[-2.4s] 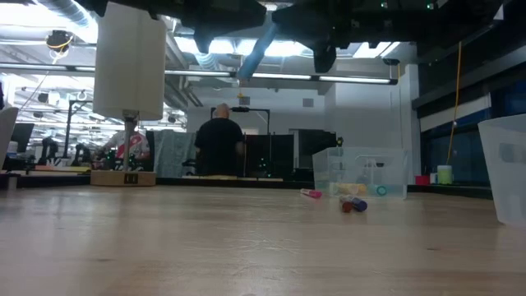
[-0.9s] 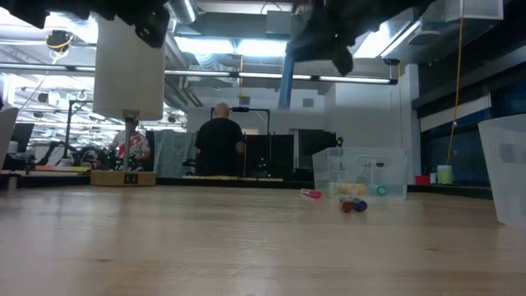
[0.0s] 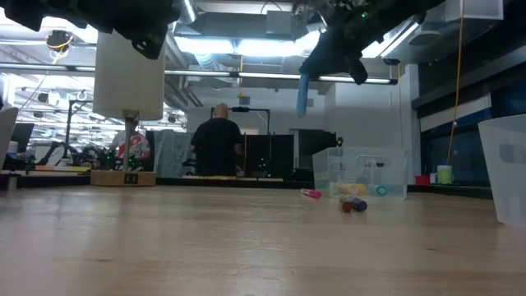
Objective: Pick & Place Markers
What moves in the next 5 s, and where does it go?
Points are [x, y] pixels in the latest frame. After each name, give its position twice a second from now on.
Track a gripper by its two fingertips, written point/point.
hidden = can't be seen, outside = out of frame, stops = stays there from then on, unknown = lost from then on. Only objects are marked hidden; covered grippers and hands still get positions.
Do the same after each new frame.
light blue marker: [303, 87] [331, 84] [348, 86] [364, 88] [363, 109] [362, 127] [364, 143] [366, 160] [366, 166] [365, 168] [367, 183]
teal marker: [375, 190] [375, 190] [375, 190] [375, 190] [375, 190] [376, 190] [381, 190] [385, 191] stops
robot's right gripper: [302, 71]/[305, 74] [329, 67]/[332, 70] [351, 43]/[354, 46] [361, 73]/[364, 76] [354, 96]/[358, 98] [355, 113]/[359, 115] [354, 127]/[358, 129] [353, 146]/[358, 148] [354, 151]/[359, 153] stops

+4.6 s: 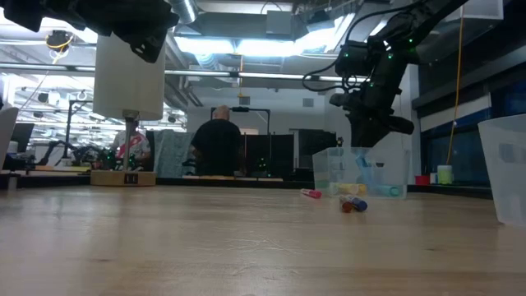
light blue marker: [365, 169] [367, 187] stops
robot's left gripper: [178, 20]/[172, 13] [178, 20]/[172, 13] [178, 20]/[172, 12] outside [115, 6]/outside [111, 28]/[102, 22] [106, 62]/[96, 58] [120, 75]/[113, 70] stops
robot's right gripper: [353, 151]/[360, 153] [354, 151]/[362, 154] [346, 144]/[354, 150] [330, 124]/[336, 131] [317, 69]/[323, 80] [304, 48]/[309, 62] [304, 75]/[312, 90] [288, 71]/[295, 87] [289, 76]/[296, 91] [287, 82]/[296, 97] [289, 102]/[299, 116]

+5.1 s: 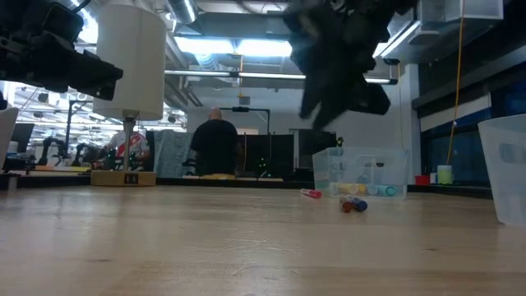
brown-capped marker: [345, 204] [345, 204] [345, 204] [354, 204] [359, 203] [356, 193] [352, 183] [335, 97] [335, 40] [332, 14] hidden
purple-capped marker: [356, 203] [356, 203] [356, 203] [376, 204] [400, 204] [411, 204] [418, 204] [411, 204] [398, 203] [378, 203] [352, 202]
robot's right gripper: [303, 117]/[313, 127] [325, 155]/[337, 159] [330, 184]/[345, 185] [342, 200]/[357, 200] [346, 209]/[356, 208] [343, 214]/[346, 213] [341, 186]/[342, 186] [314, 100]/[316, 101] [316, 47]/[318, 49] [333, 16]/[335, 19] outside

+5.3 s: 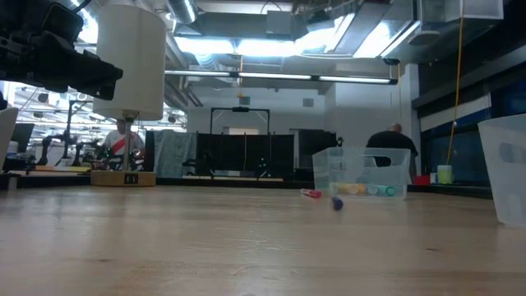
purple-capped marker: [336, 201] [307, 200] [278, 198] [252, 196] [228, 194] [210, 192] [203, 192] [196, 191] [188, 190] [184, 189] [182, 189]

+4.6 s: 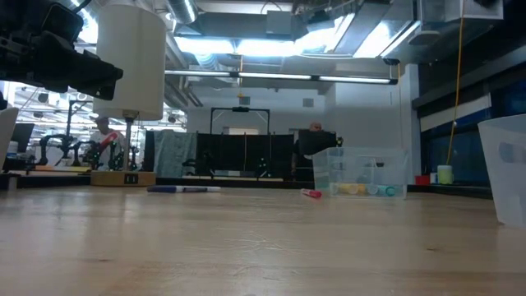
light blue marker: [369, 188] [369, 188] [369, 188] [369, 188] [369, 188] [369, 188] [385, 190] [394, 190] stops
red-capped marker: [311, 193] [311, 193] [311, 193] [311, 193] [311, 193] [311, 193] [321, 193] [325, 193] [325, 193] [324, 193] [330, 193]
clear plastic bin: [360, 173] [360, 173] [360, 173] [360, 173] [360, 173] [361, 173] [377, 173] [383, 173] stops
teal marker: [384, 191] [384, 191] [384, 191] [384, 191] [384, 191] [384, 191] [403, 191] [411, 191] stops
yellow marker: [353, 188] [353, 188] [353, 188] [353, 188] [353, 188] [353, 188] [369, 189] [380, 189] stops
robot's right gripper: outside outside [291, 22]/[294, 25] [260, 70]/[275, 78] [264, 147]/[280, 147] [294, 177]/[307, 173] [317, 194]/[329, 186] [314, 196]/[328, 191] [319, 193]/[329, 187] [322, 194]/[326, 187] [324, 193]/[322, 187]

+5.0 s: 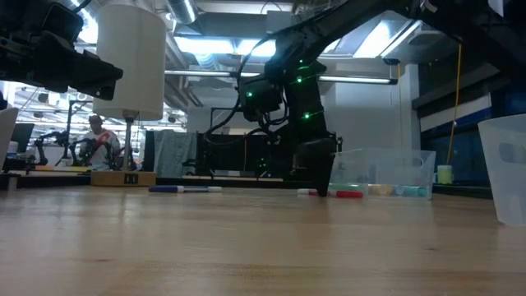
light blue marker: [395, 190] [401, 190] [406, 190] [407, 190] [409, 190] [410, 190] [431, 191] [443, 192] stops
red-capped marker: [330, 193] [339, 193] [347, 192] [350, 193] [354, 193] [356, 193] [370, 193] [382, 194] [385, 194] stops
clear plastic bin: [384, 173] [391, 174] [397, 174] [398, 174] [399, 174] [399, 174] [415, 174] [425, 175] stops
teal marker: [412, 191] [417, 191] [422, 192] [424, 192] [425, 192] [427, 192] [448, 192] [460, 192] stops
yellow marker: [381, 189] [387, 190] [391, 190] [393, 190] [394, 190] [394, 190] [416, 190] [424, 190] stops
robot's right gripper: [324, 193]/[322, 187] [324, 190]/[325, 182] [340, 185]/[344, 176] [344, 184]/[351, 175] [345, 185]/[353, 176] [326, 187]/[329, 178] [362, 193]/[362, 182] [373, 198]/[379, 187] [373, 203]/[382, 194] [345, 181]/[351, 173] [334, 154]/[335, 147]

